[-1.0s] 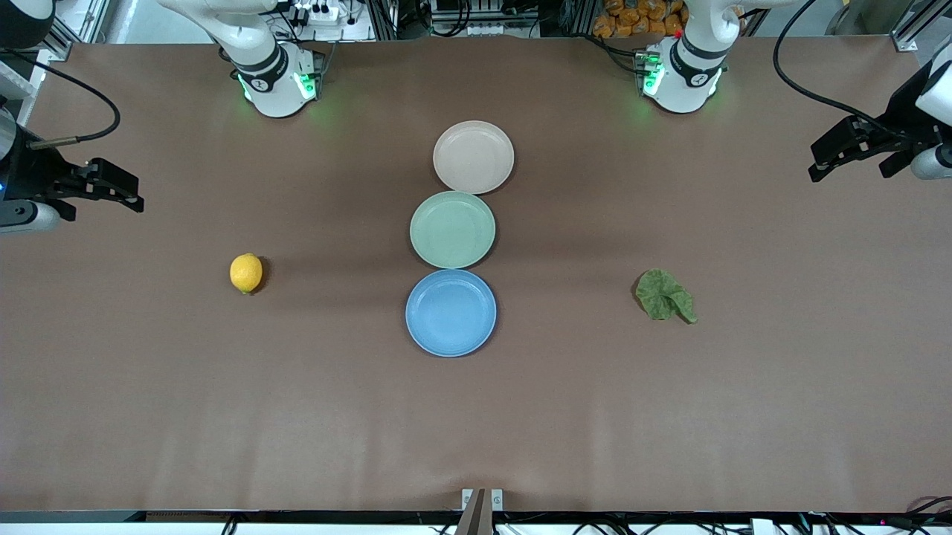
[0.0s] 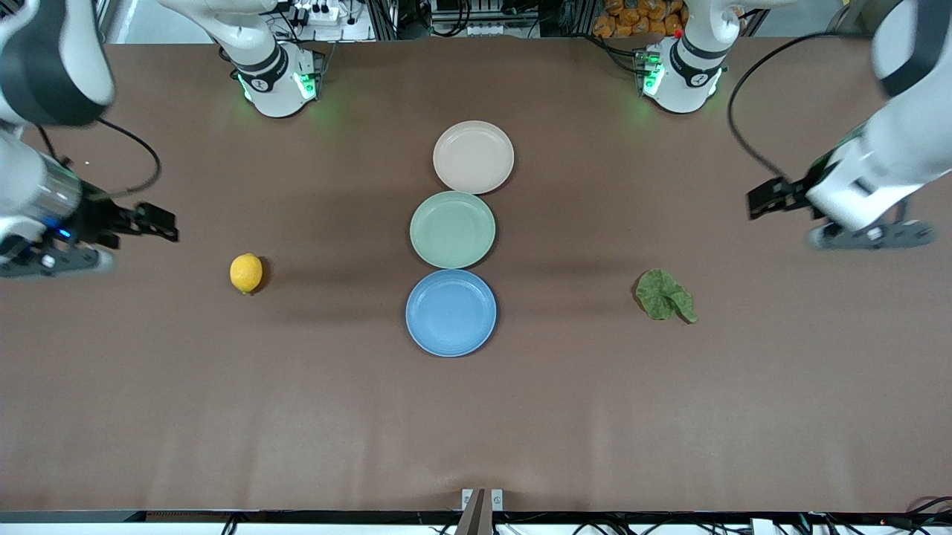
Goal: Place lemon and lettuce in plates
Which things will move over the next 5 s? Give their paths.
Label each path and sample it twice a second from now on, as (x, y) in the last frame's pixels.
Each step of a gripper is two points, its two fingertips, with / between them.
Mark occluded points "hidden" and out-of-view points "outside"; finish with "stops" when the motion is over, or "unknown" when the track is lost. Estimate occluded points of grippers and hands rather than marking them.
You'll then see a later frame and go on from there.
yellow lemon: (245, 272) (245, 272) (245, 272) (246, 272) (247, 274) (247, 280) (282, 290) (339, 300) (395, 309) (429, 309) (443, 311)
green lettuce leaf: (665, 296) (665, 296) (665, 296) (665, 296) (667, 298) (669, 301) (646, 286) (607, 258) (568, 230) (525, 196) (492, 171)
robot's left gripper: (751, 216)/(808, 215) (684, 258)/(732, 260) (653, 270)/(694, 273) (639, 284)/(679, 288) (639, 291)/(676, 295) (652, 295)/(666, 297) (660, 296)/(663, 297) (633, 269)/(635, 268) (562, 223)/(564, 223) (510, 183)/(512, 182) (480, 161)/(482, 160)
robot's right gripper: (122, 244)/(176, 237) (183, 273)/(226, 268) (217, 275)/(255, 272) (228, 273)/(264, 270) (237, 273)/(262, 271) (233, 275)/(258, 274) (264, 288)/(290, 289) (315, 300)/(341, 304) (386, 305)/(412, 311) (422, 306)/(448, 311) (429, 302)/(464, 311)

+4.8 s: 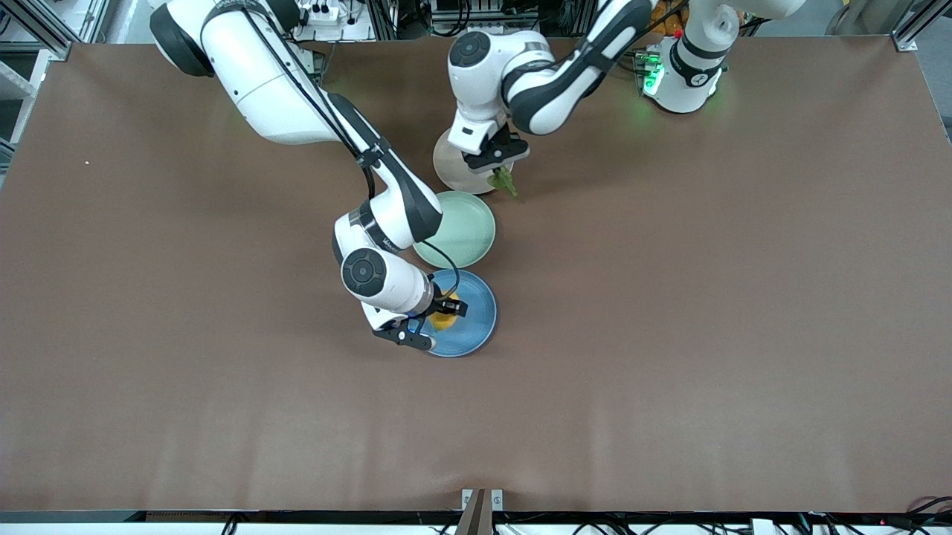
green lettuce leaf: (501, 175) (477, 165) (468, 165) hidden hidden (467, 165) stops
robot's left gripper: (494, 168)/(495, 168) (469, 154)/(471, 153) (452, 162)/(472, 153) (462, 199)/(503, 184) (547, 232)/(597, 224) (643, 241)/(698, 233) (733, 216)/(793, 211) (768, 196)/(833, 194) (790, 190)/(858, 190) (792, 183)/(858, 181) (786, 185)/(850, 183)
robot's right gripper: (432, 303)/(459, 310) (427, 304)/(463, 315) (365, 305)/(405, 313) (249, 306)/(291, 309) (143, 274)/(191, 278) (84, 232)/(137, 238) (57, 222)/(113, 229) (56, 214)/(115, 218) (77, 203)/(142, 203) (68, 193)/(132, 193) (68, 195)/(132, 195)

